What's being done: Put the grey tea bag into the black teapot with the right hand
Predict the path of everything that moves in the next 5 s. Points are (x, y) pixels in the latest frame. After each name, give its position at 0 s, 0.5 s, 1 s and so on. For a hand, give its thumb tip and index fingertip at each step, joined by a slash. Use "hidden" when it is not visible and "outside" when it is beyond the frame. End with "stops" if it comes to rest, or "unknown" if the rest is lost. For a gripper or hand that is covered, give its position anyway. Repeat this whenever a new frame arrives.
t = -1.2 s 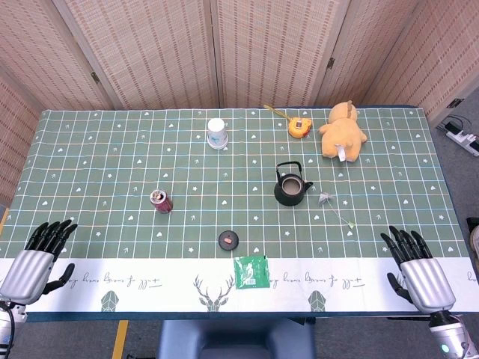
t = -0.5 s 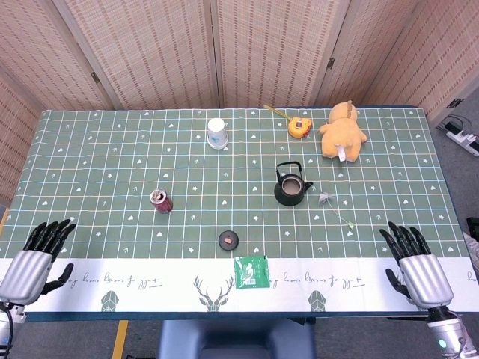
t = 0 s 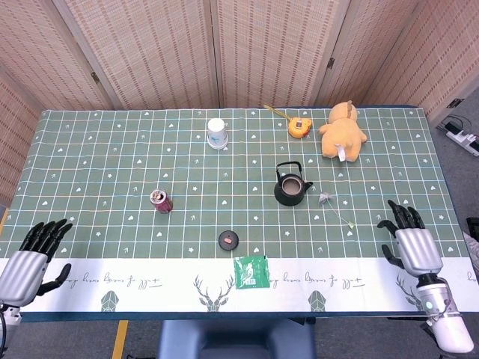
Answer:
right robot hand: (384, 246)/(378, 226) (375, 240)/(372, 222) (362, 234)/(360, 220) (356, 232)/(354, 218) (353, 230)/(351, 218) (351, 229)/(350, 221) (352, 229)/(351, 224) (356, 229)/(356, 226) (357, 227)/(357, 224) (353, 215)/(353, 212) (342, 189)/(342, 186)

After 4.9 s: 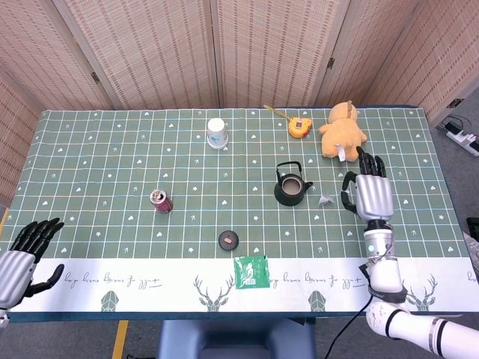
grey tea bag: (326, 200) (323, 206) (309, 188) (298, 181) (293, 183) stops
left robot hand: (62, 265)/(63, 223) (62, 264)/(63, 223) (60, 263)/(60, 222) (56, 261)/(55, 219) (53, 261)/(51, 218) (54, 261)/(53, 219) (57, 261)/(57, 219) (57, 260)/(56, 218) (57, 260)/(56, 218) (58, 260)/(58, 218) (60, 260)/(60, 219)
right robot hand: (344, 192)/(344, 189) (336, 178)/(336, 175) (323, 168)/(323, 165) (310, 161)/(310, 158) (302, 165)/(302, 162) (308, 193)/(307, 189) (315, 226)/(314, 222) (310, 226)/(308, 222) (307, 224)/(303, 212) (315, 224)/(307, 197) (341, 239)/(332, 204)

